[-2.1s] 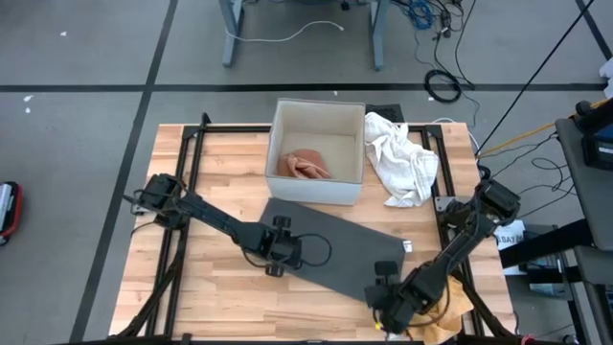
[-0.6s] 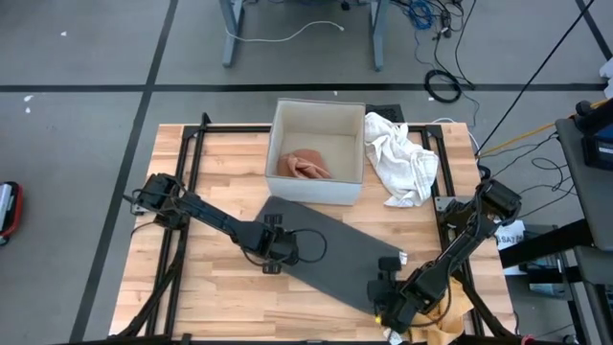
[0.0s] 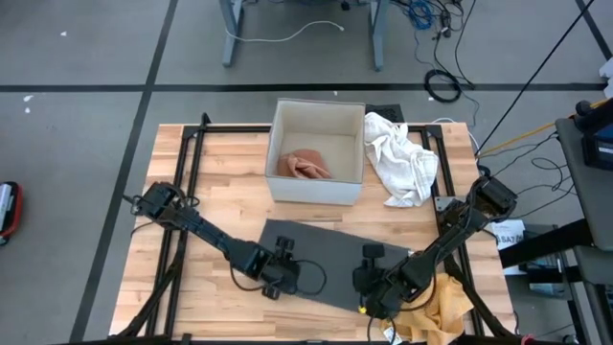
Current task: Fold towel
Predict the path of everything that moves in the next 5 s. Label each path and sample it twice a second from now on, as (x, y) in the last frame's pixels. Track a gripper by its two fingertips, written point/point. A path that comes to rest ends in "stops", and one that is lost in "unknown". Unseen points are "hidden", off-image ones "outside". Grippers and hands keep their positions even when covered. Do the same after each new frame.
dark gray towel: (332, 266) (328, 263) (321, 250) (319, 246) (318, 245) (318, 245) (318, 245) (318, 245) (320, 246) (328, 249) (331, 248)
robot's left gripper: (293, 264)/(290, 273) (282, 257)/(280, 266) (282, 251)/(281, 260) (276, 248)/(276, 257) (286, 248)/(286, 257) (279, 264)/(280, 274) (263, 271)/(266, 281) (253, 280)/(256, 288) (254, 273)/(258, 280) (251, 276)/(255, 284) (248, 280)/(251, 288)
robot's right gripper: (355, 279)/(355, 269) (353, 272)/(354, 262) (348, 253)/(348, 244) (354, 254)/(354, 244) (344, 276)/(343, 265) (319, 280)/(318, 269) (298, 277)/(297, 267) (288, 276)/(286, 266) (294, 278)/(292, 268) (309, 280)/(306, 270) (276, 275)/(274, 264)

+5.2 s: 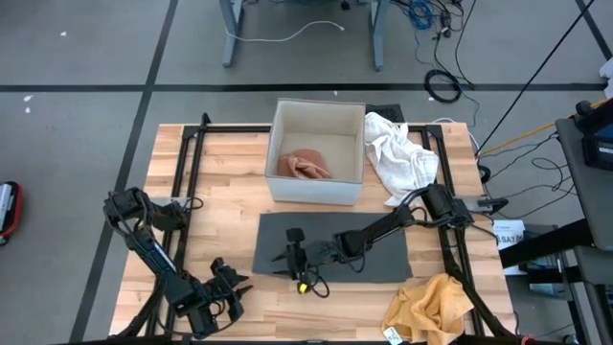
robot's left gripper: (248, 279)/(251, 288) (248, 279)/(251, 288) (248, 279)/(251, 287) (250, 277)/(254, 285) (251, 278)/(254, 287) (252, 279)/(256, 287) (256, 270)/(262, 280) (250, 259)/(258, 274) (255, 257)/(262, 276) (264, 268)/(265, 275) (263, 274)/(263, 274)

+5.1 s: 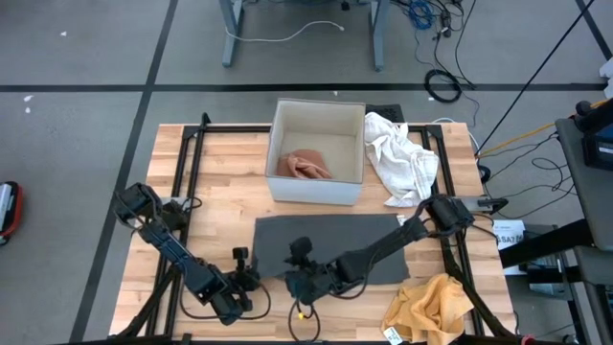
robot's left gripper: (263, 274)/(263, 274) (262, 275)/(262, 275) (284, 270)/(284, 270) (287, 269)/(287, 269) (291, 274)/(291, 274) (301, 284)/(301, 284) (304, 286)/(304, 286) (307, 285)/(307, 285) (312, 292)/(312, 292) (312, 292)/(312, 292) (321, 282)/(315, 291)
robot's right gripper: (287, 271)/(285, 261) (297, 273)/(296, 266) (287, 281)/(286, 275) (300, 278)/(300, 271) (321, 272)/(322, 266) (319, 273)/(320, 267) (327, 270)/(328, 264) (340, 270)/(342, 264) (329, 276)/(330, 270) (330, 268)/(331, 260) (336, 266)/(338, 256)

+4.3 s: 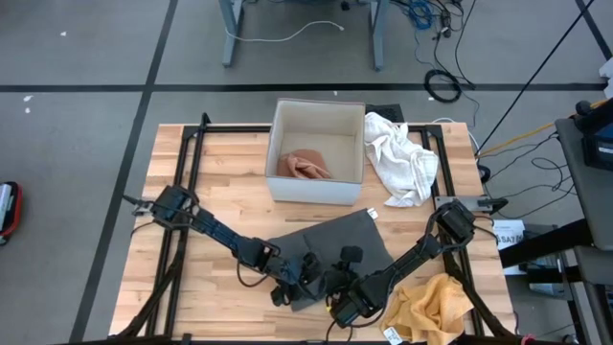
dark gray towel: (331, 260) (331, 260) (331, 260) (328, 259) (321, 258) (318, 263) (319, 271) (319, 271) (319, 271) (318, 269) (316, 266)
robot's left gripper: (312, 291)/(312, 291) (316, 288)/(311, 293) (323, 275)/(318, 285) (297, 267)/(293, 279) (301, 274)/(297, 286) (294, 280)/(287, 292) (289, 290)/(280, 300) (290, 289)/(282, 298) stops
robot's right gripper: (331, 269)/(332, 263) (331, 267)/(333, 257) (343, 267)/(346, 257) (344, 257)/(347, 247) (317, 250)/(319, 240) (338, 257)/(337, 247) (320, 266)/(317, 255) (304, 265)/(301, 254) (292, 264)/(289, 254) (285, 254)/(283, 245) (283, 235)/(283, 234)

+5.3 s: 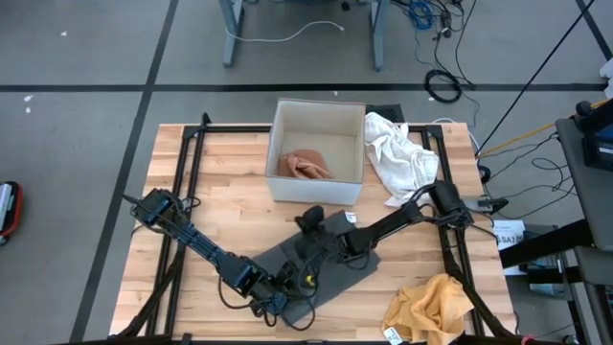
dark gray towel: (316, 266) (318, 263) (319, 262) (320, 262) (321, 262) (321, 262) (321, 263) (322, 267) (322, 272) (320, 277) (322, 278)
robot's left gripper: (292, 287)/(284, 296) (298, 281)/(290, 291) (304, 279)/(296, 289) (311, 271)/(304, 282) (320, 273)/(314, 284) (321, 275)/(315, 287) (318, 284)/(311, 295) (316, 291)/(307, 301) (322, 287)/(314, 297) (320, 282)/(311, 291) (320, 279)/(313, 289)
robot's right gripper: (296, 216)/(296, 215) (313, 259)/(312, 252) (315, 290)/(312, 282) (330, 293)/(328, 286) (324, 300)/(322, 294) (321, 293)/(319, 287) (360, 277)/(359, 269) (369, 282)/(367, 272) (361, 279)/(361, 279) (358, 312)/(357, 309) (359, 311)/(355, 294)

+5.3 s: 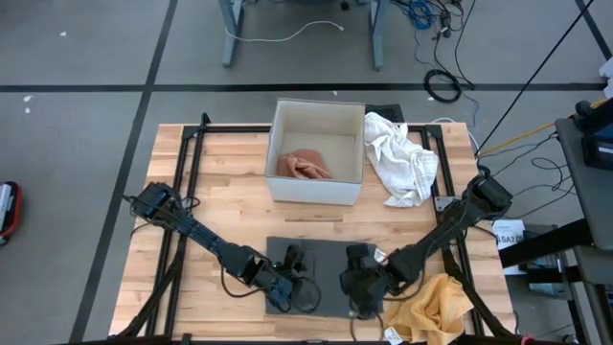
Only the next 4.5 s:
dark gray towel: (324, 278) (324, 278) (324, 276) (327, 266) (328, 265) (327, 265) (327, 265) (326, 266) (323, 266) (321, 266)
robot's left gripper: (308, 269)/(302, 280) (295, 265)/(291, 278) (297, 264)/(292, 276) (303, 246)/(298, 258) (300, 256)/(295, 268) (307, 275)/(300, 287) (304, 280)/(297, 292) (303, 284)/(296, 295) (307, 282)/(301, 295) (284, 268)/(280, 281)
robot's right gripper: (345, 287)/(343, 273) (330, 278)/(328, 267) (335, 272)/(333, 262) (340, 260)/(339, 250) (361, 295)/(357, 283) (373, 315)/(368, 301) (374, 303)/(373, 298) (364, 294)/(364, 294) (324, 279)/(324, 279) (315, 277)/(315, 277)

